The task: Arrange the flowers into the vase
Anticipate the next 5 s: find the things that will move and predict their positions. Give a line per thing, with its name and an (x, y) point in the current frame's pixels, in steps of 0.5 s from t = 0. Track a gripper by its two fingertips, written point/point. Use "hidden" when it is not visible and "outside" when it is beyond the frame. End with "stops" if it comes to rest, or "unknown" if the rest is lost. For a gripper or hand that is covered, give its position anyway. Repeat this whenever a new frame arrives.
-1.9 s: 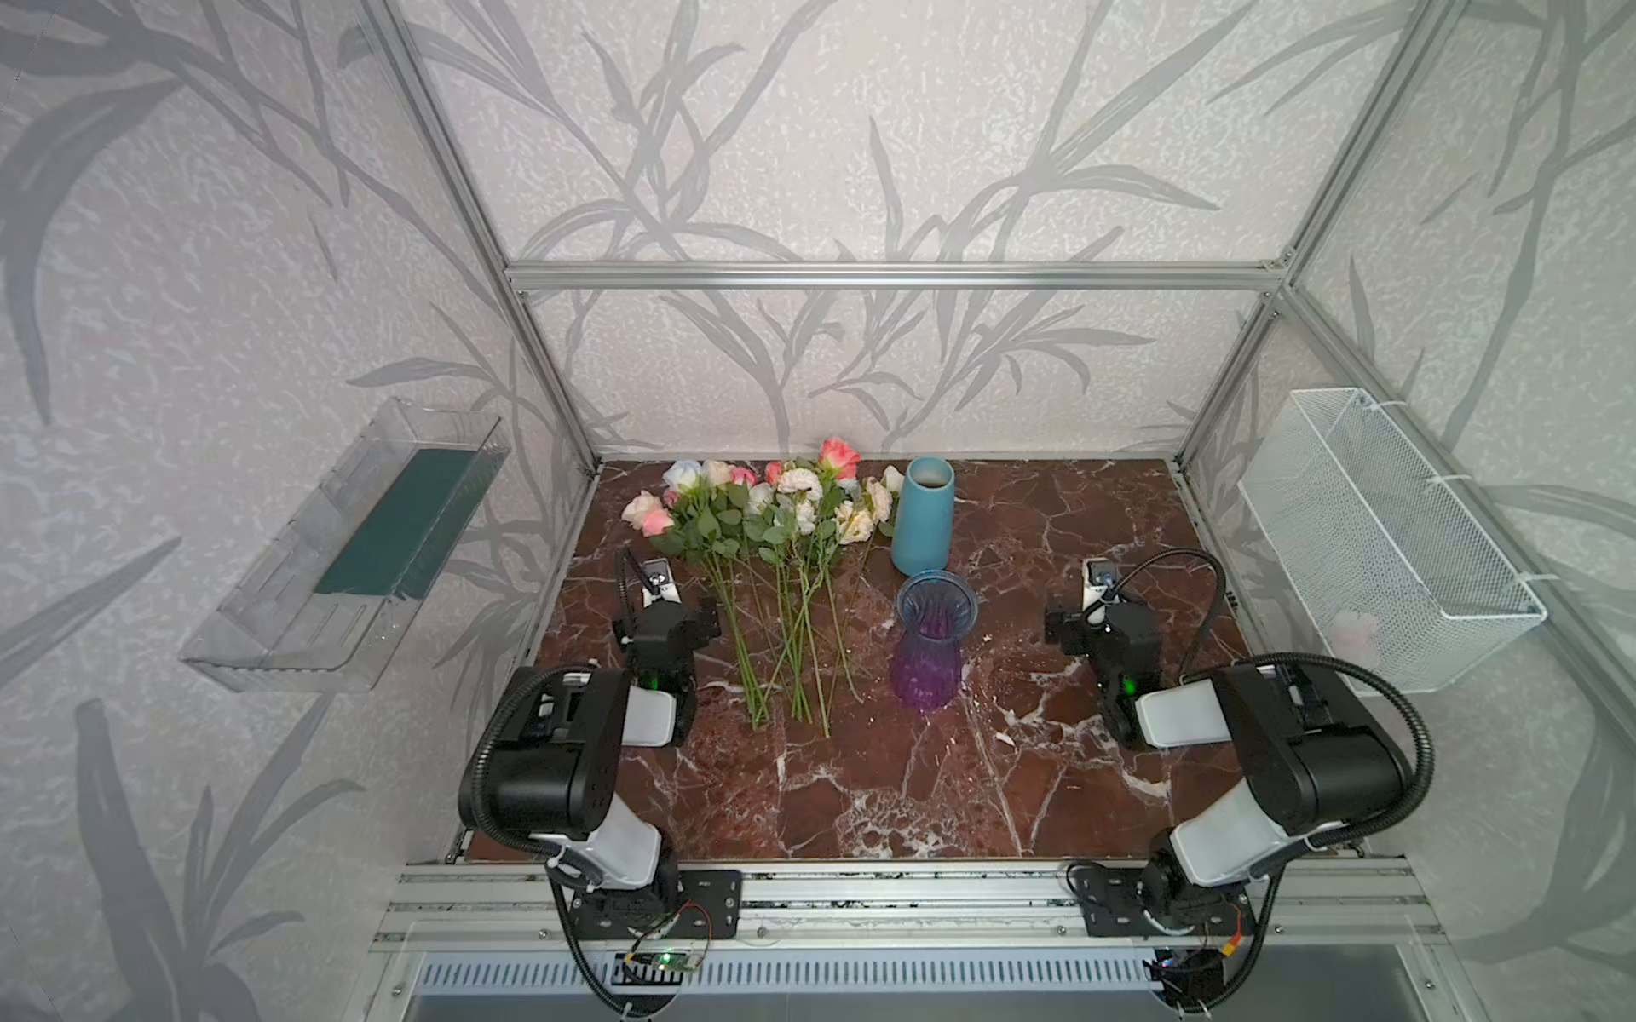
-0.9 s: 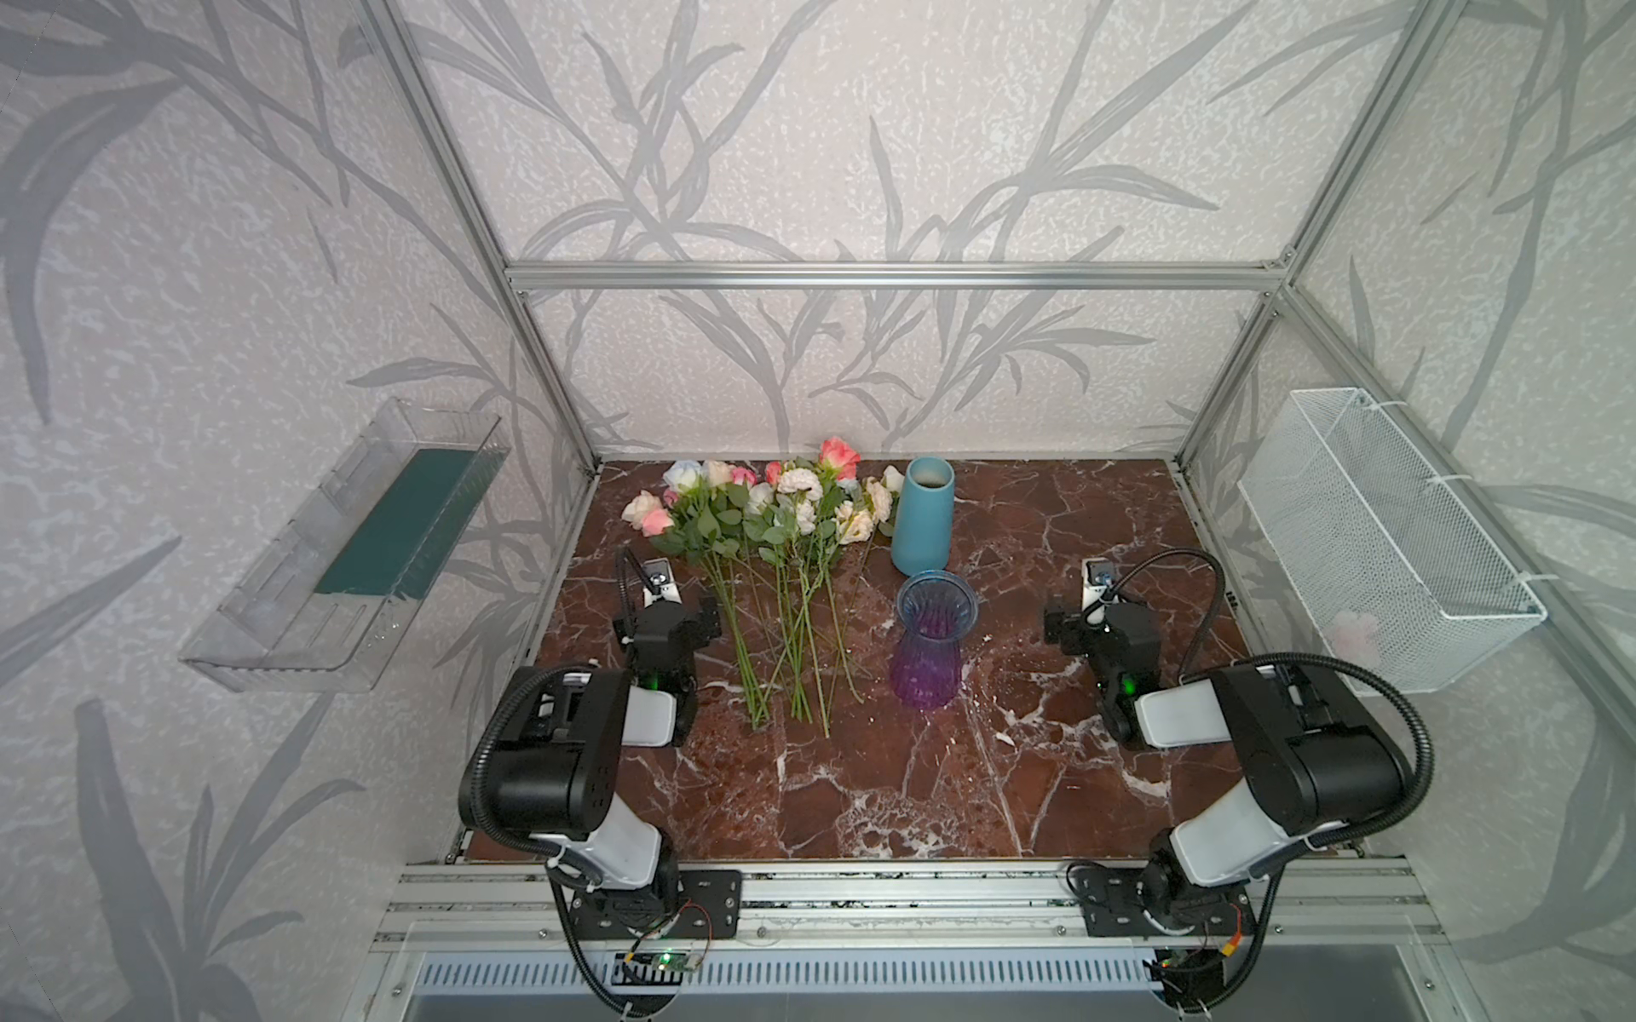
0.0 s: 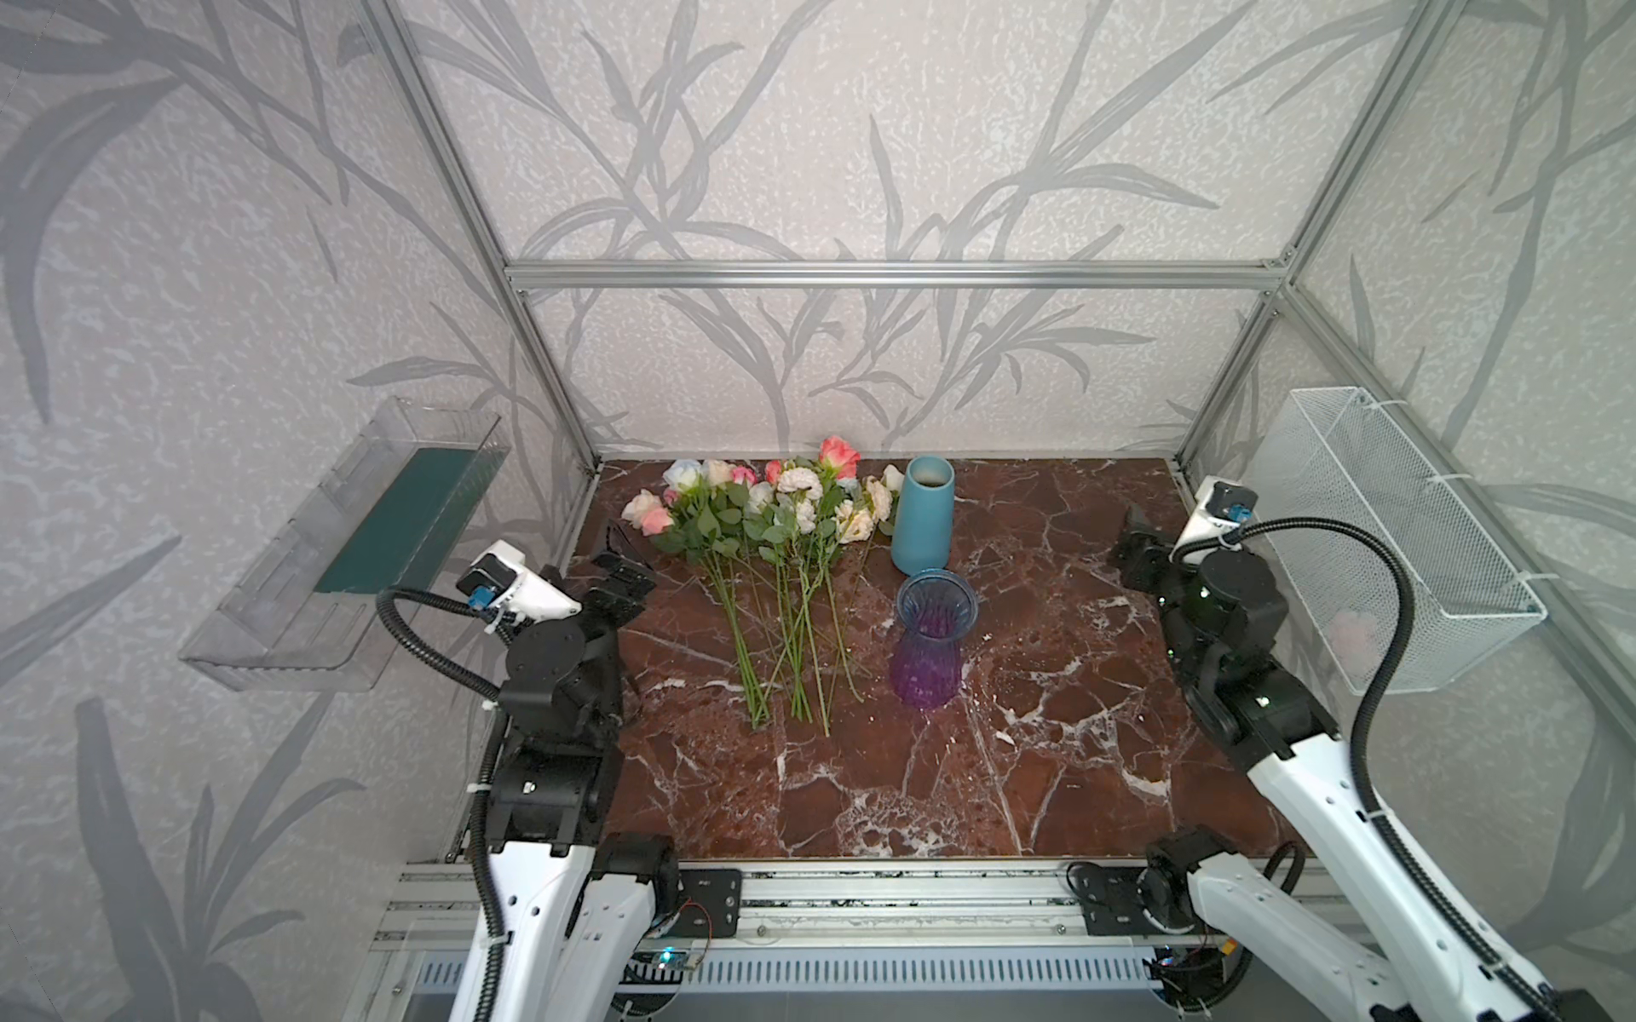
pale pink peony stem: (808, 572) (808, 572) (808, 572) (808, 572) (806, 572) (800, 539) (797, 437) (846, 400) (872, 382) stops
robot's left gripper: (558, 564)/(614, 522) (694, 598)/(726, 582) (790, 621)/(811, 616) (813, 639)/(828, 636) (816, 654)/(822, 653) (810, 625)/(811, 624) (800, 531)/(801, 530) (834, 533)/(834, 533) (857, 541)/(858, 541) stops
robot's right gripper: (1121, 501)/(1186, 515) (1074, 580)/(1091, 583) (1059, 610)/(1078, 612) (1056, 620)/(1076, 623) (1056, 623)/(1075, 625) (1051, 620)/(1070, 622) (1052, 595)/(1071, 596) (1021, 544)/(1040, 544) (887, 496)/(906, 487) (851, 459)/(862, 455) (846, 460)/(847, 460)

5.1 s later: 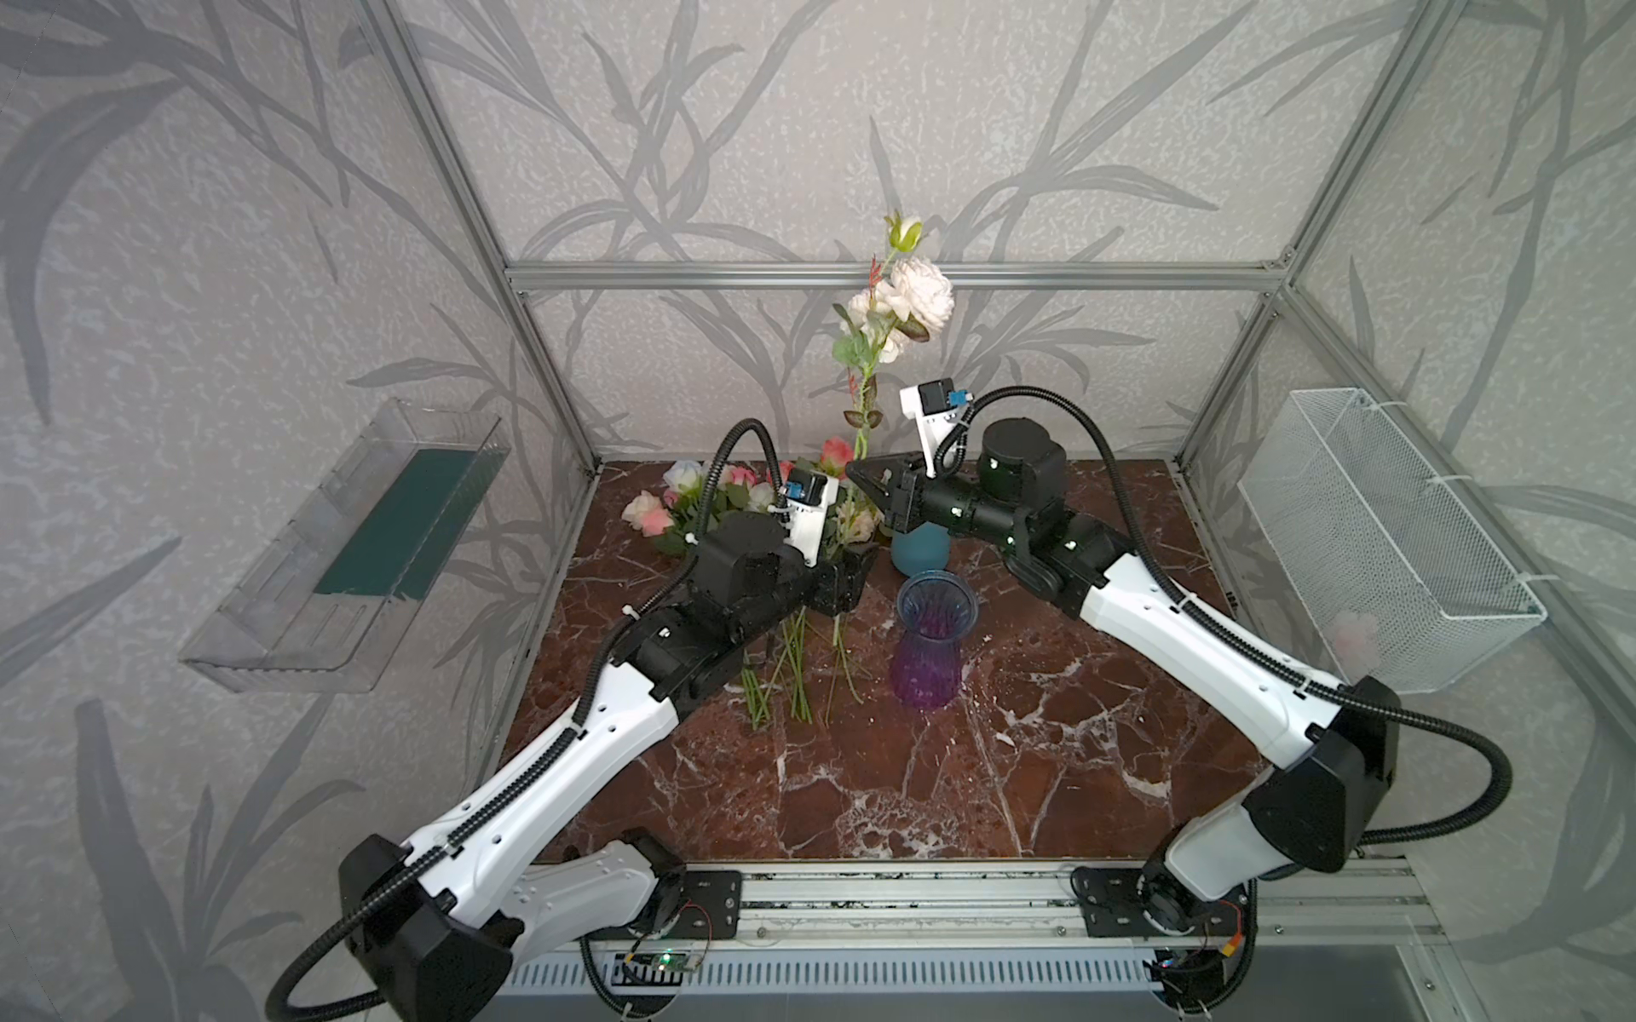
pale pink peony stem: (879, 381) (1015, 365) (982, 427) (970, 483) (950, 516) (966, 514) (978, 507) stops
coral pink rose: (785, 567) (785, 567) (785, 567) (785, 567) (785, 567) (785, 567) (785, 567) (785, 567) (785, 567) (784, 564) (778, 531)
robot's left gripper: (833, 529)/(877, 547) (725, 516)/(784, 516) (720, 515)/(778, 512) (723, 516)/(781, 513) (735, 522)/(793, 520) (771, 528)/(825, 529) (791, 556)/(812, 555) (774, 579)/(788, 577) (777, 599)/(787, 596) (782, 603)/(785, 602) (775, 563)/(775, 563)
robot's right gripper: (845, 461)/(846, 461) (951, 446)/(954, 444) (951, 490)/(953, 489) (934, 538)/(945, 534) (932, 553)/(957, 544) (951, 582)/(982, 570) (969, 612)/(998, 600) (979, 622)/(1002, 612) (986, 625)/(1003, 617) (994, 628)/(1012, 620) (1007, 616)/(1026, 607)

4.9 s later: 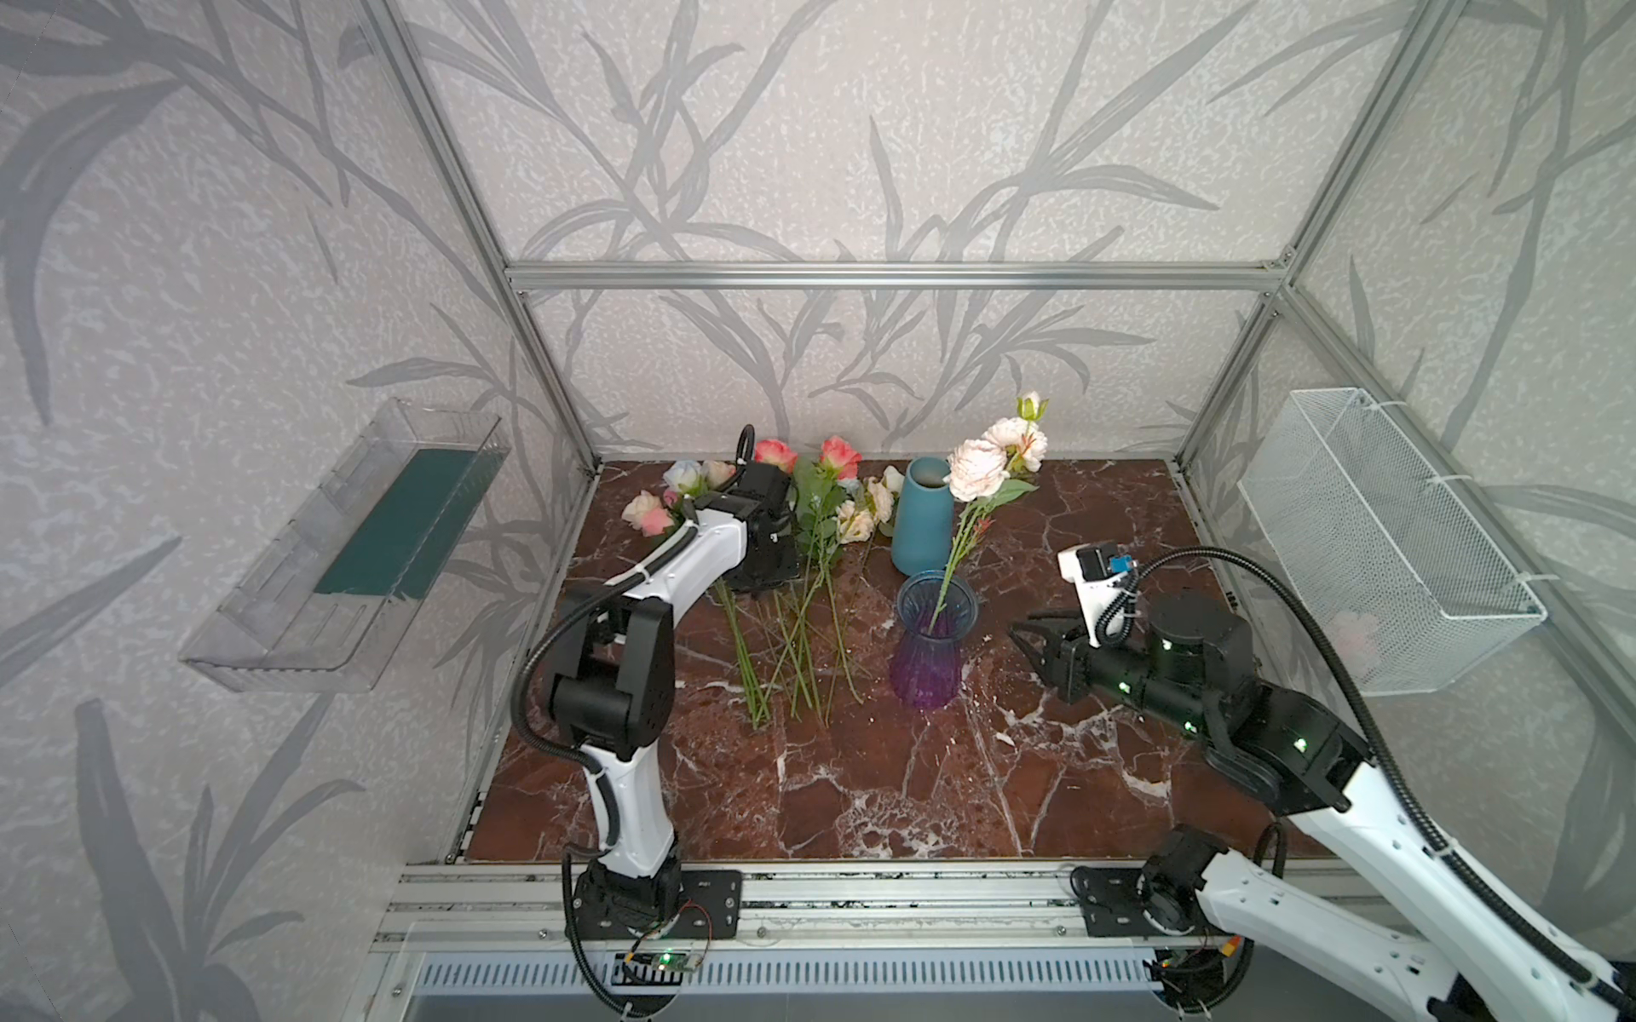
coral pink rose: (780, 552) (769, 450) (836, 408) (886, 410) (932, 377) (977, 344) (971, 381) (959, 449) (959, 503) stops
robot's left gripper: (778, 581)/(778, 581) (773, 521)/(773, 521) (834, 524)/(834, 524) (854, 540)/(855, 541) (850, 532)/(862, 541) (768, 520)/(820, 539) (735, 511)/(791, 520) (738, 512)/(794, 520) (746, 514)/(802, 522) (754, 514)/(809, 519) (811, 523)/(840, 525)
robot's right gripper: (1004, 621)/(1022, 612) (1007, 593)/(1024, 584) (956, 555)/(973, 538) (831, 516)/(849, 503) (829, 496)/(830, 495) (884, 456)/(885, 456) (932, 456)/(933, 456) (916, 520)/(921, 518) (926, 546)/(947, 535) (950, 566)/(972, 553) (1000, 599)/(1015, 592)

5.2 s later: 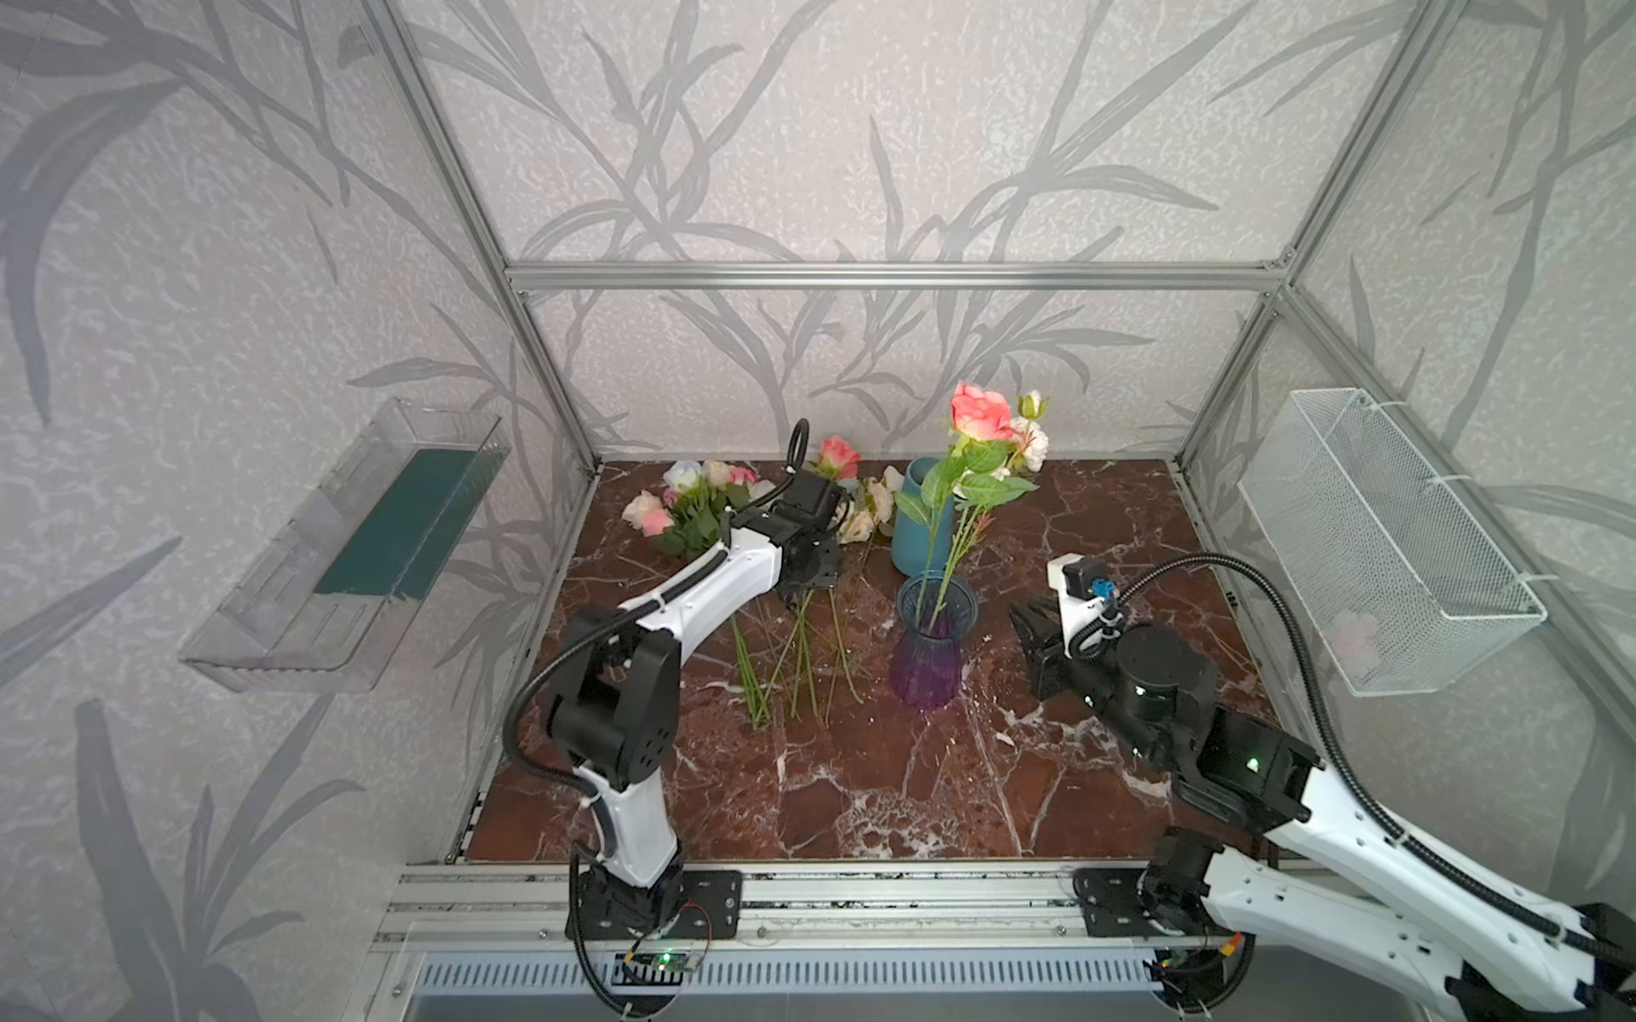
white-blue rose: (782, 585) (785, 585) (797, 569) (821, 530) (845, 491) (858, 467) (855, 466) (858, 458) (918, 417) (981, 391) (963, 474)
robot's left gripper: (800, 569)/(821, 568) (795, 595)/(806, 594) (799, 594)/(800, 594) (807, 543)/(808, 542) (820, 524)/(820, 524) (864, 543)/(865, 543) (868, 546)/(869, 547) (868, 544)/(868, 545) (806, 524)/(850, 544) (728, 514)/(783, 515) (733, 517)/(787, 517)
robot's right gripper: (1007, 601)/(1022, 595) (992, 610)/(1005, 603) (988, 611)/(1000, 605) (979, 615)/(991, 609) (966, 571)/(982, 562) (897, 538)/(914, 527) (840, 527)/(855, 520) (843, 513)/(845, 512) (865, 490)/(866, 489) (968, 439)/(970, 438) (947, 528)/(953, 525)

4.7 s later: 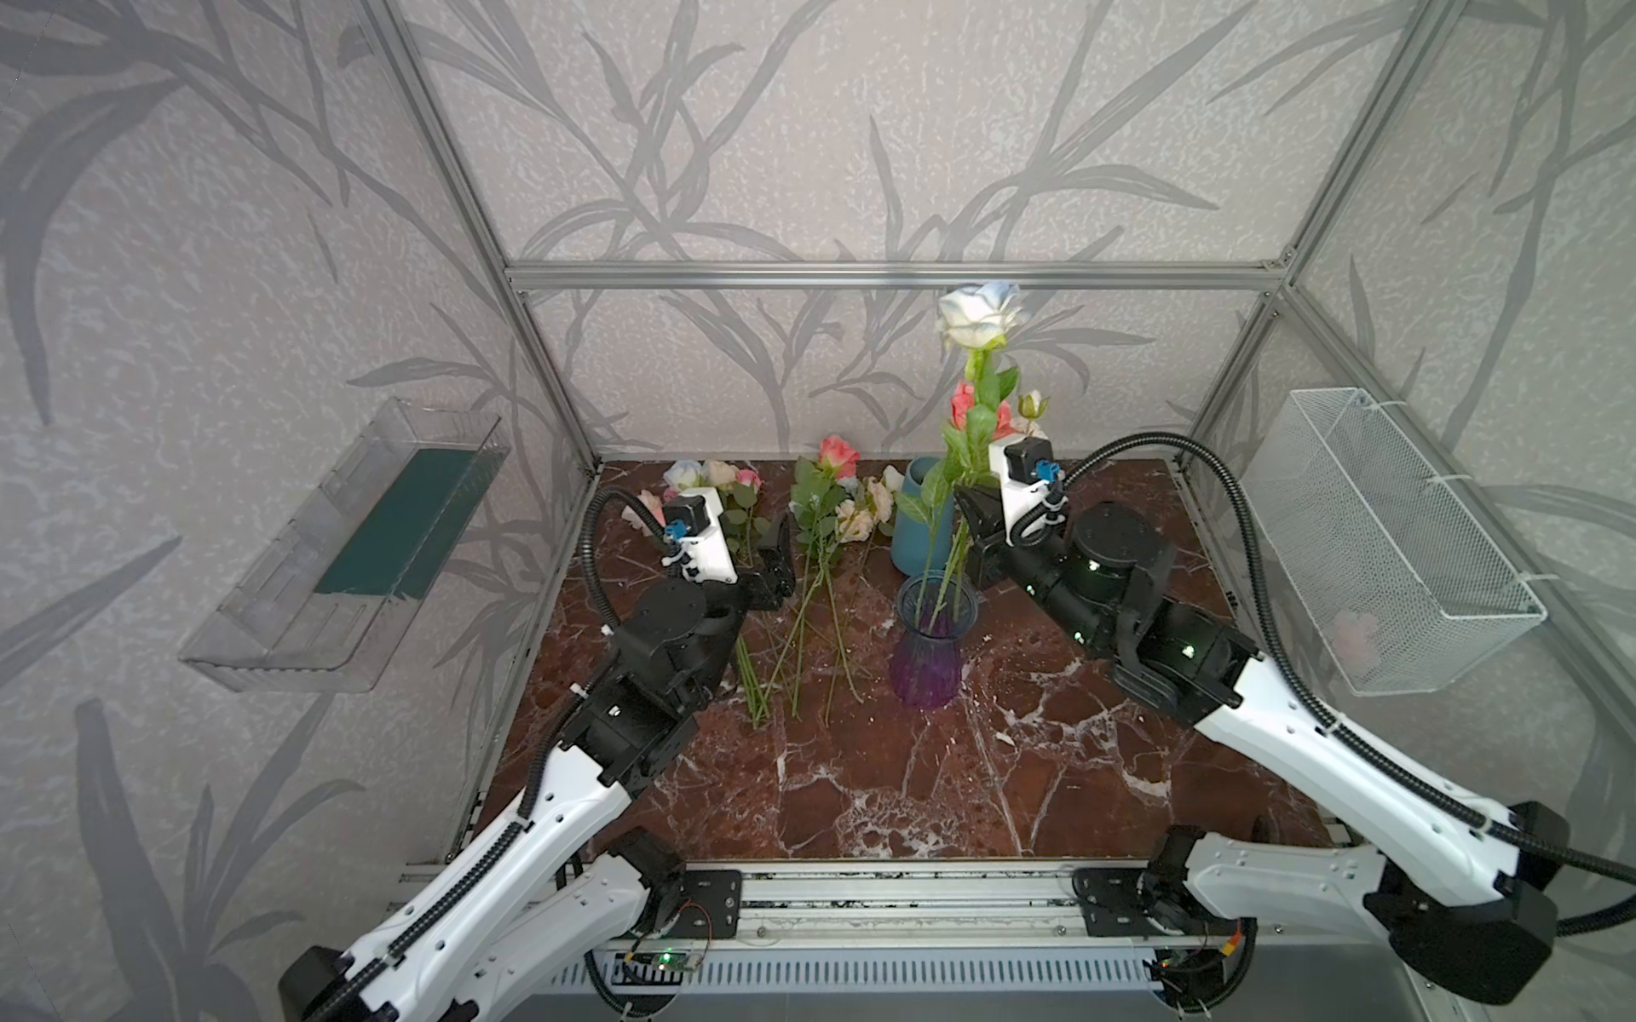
white-blue rose: (969, 432) (958, 511) (895, 564) (877, 573) (865, 589) stops
peach peony stem: (831, 562) (831, 562) (831, 562) (831, 562) (831, 562) (831, 562) (831, 562) (825, 558) (789, 528) (701, 485) (625, 446)
robot's left gripper: (730, 516)/(785, 516) (735, 517)/(790, 517) (755, 527)/(808, 528) (770, 537)/(818, 539) (742, 541)/(780, 538) (778, 568)/(801, 568) (798, 601)/(813, 602) (809, 606)/(810, 606) (808, 574)/(808, 574) (750, 513)/(750, 513) (683, 572)/(684, 572)
robot's right gripper: (958, 480)/(960, 479) (942, 544)/(962, 536) (970, 561)/(996, 549) (1039, 584)/(1065, 572) (1035, 595)/(1062, 583) (1041, 595)/(1068, 584) (1031, 599)/(1058, 588) (1029, 600)/(1057, 589) (1027, 601)/(1054, 590) (1038, 586)/(1064, 575) (1001, 590)/(1022, 575)

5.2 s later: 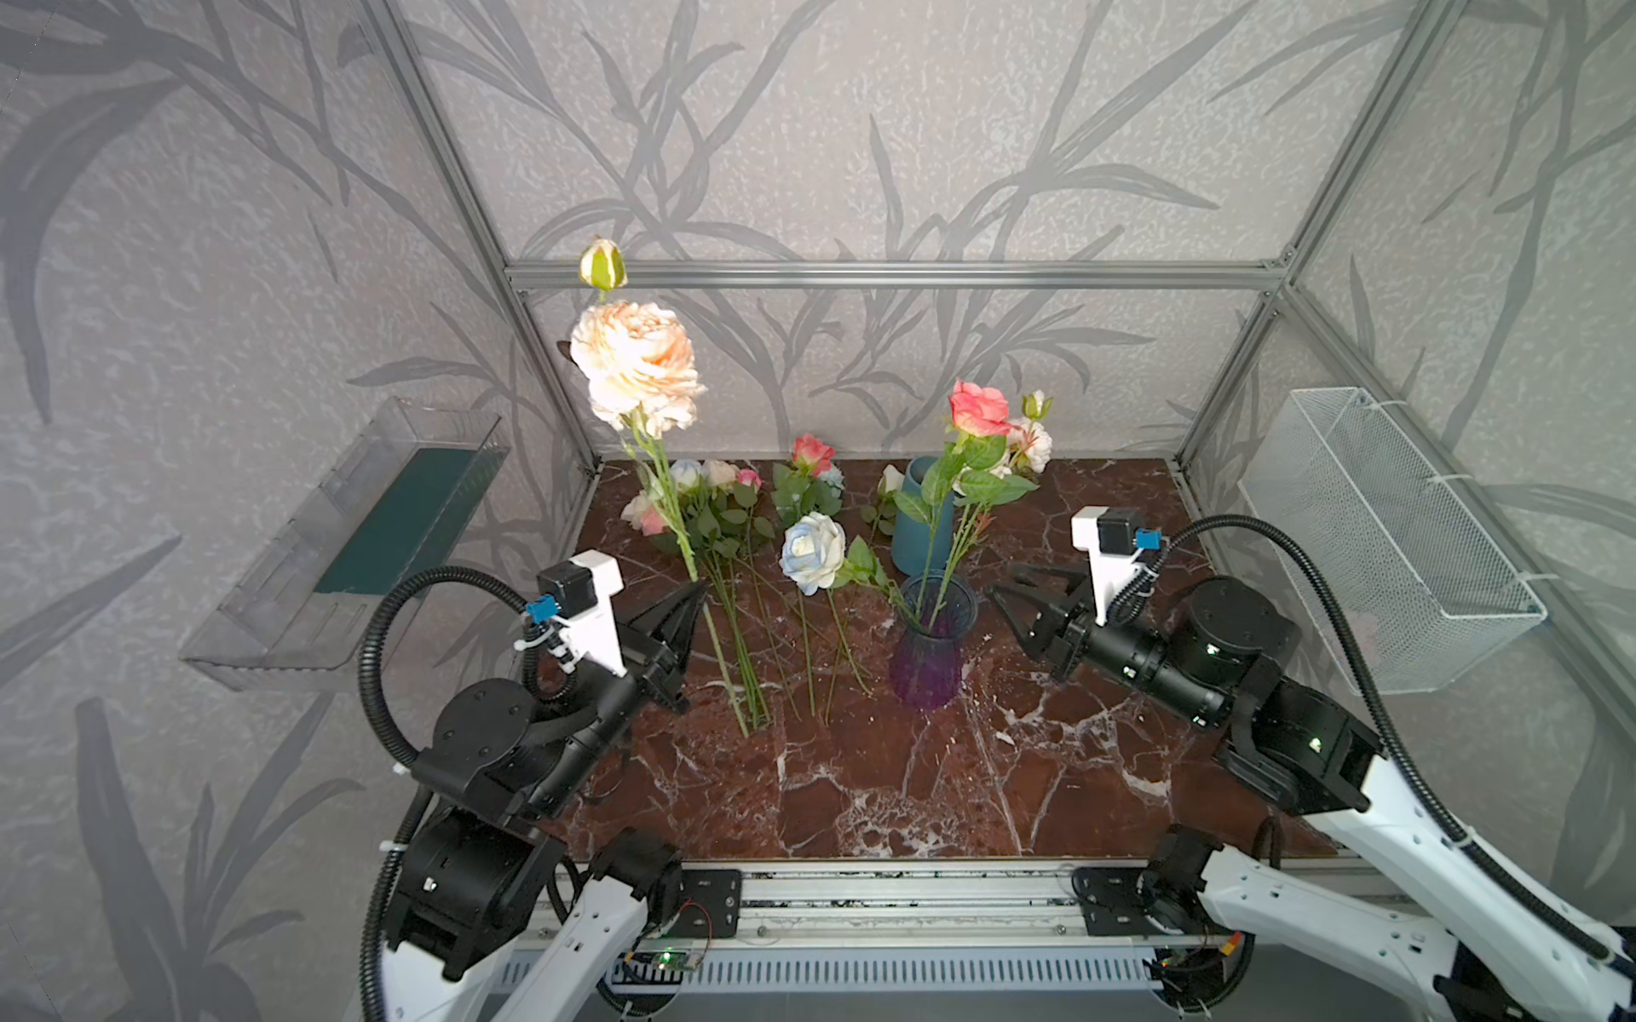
peach peony stem: (659, 452) (752, 457) (794, 456) (767, 447) (770, 444) (786, 441) (800, 433) (838, 438) (894, 453) (925, 480) (887, 526)
robot's left gripper: (704, 583)/(705, 584) (757, 596)/(757, 596) (799, 589)/(799, 589) (794, 584)/(794, 584) (794, 579)/(794, 579) (800, 574)/(800, 574) (779, 572)/(805, 589) (701, 552)/(752, 571) (663, 555)/(719, 549) (674, 570)/(729, 563) (700, 586)/(753, 577)
robot's right gripper: (984, 582)/(1003, 565) (917, 563)/(934, 539) (837, 535)/(854, 505) (778, 538)/(789, 520) (793, 546)/(805, 526) (777, 537)/(790, 517) (769, 531)/(771, 528) (881, 515)/(883, 511) (974, 441)/(979, 439) (928, 528)/(941, 520) (944, 562)/(966, 547)

